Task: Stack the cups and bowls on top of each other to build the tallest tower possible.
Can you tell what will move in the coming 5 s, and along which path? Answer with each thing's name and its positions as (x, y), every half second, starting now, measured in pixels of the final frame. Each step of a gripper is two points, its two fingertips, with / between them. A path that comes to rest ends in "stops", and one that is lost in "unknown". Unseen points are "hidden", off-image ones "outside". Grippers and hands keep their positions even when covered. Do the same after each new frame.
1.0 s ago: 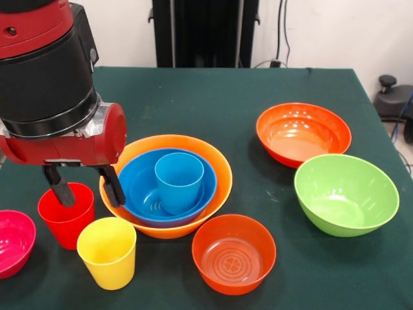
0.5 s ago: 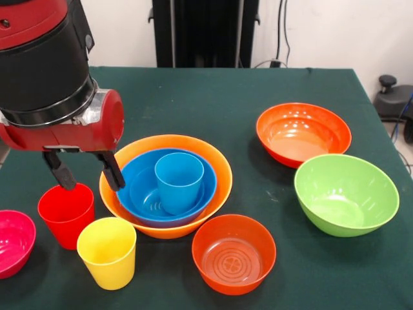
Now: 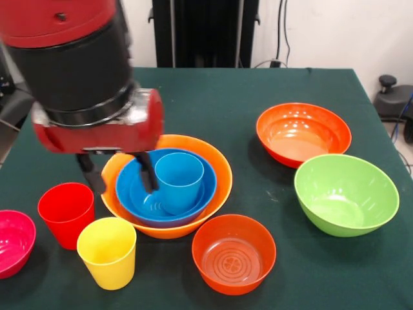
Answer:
gripper: (143, 194)/(106, 194) (209, 203)/(169, 204) (273, 229)/(233, 232) (305, 252)/(266, 255) (319, 264)/(283, 268) (321, 274)/(287, 277) (322, 276)/(288, 280) (358, 274)/(322, 280) (408, 259)/(368, 266) outside/(398, 249) outside

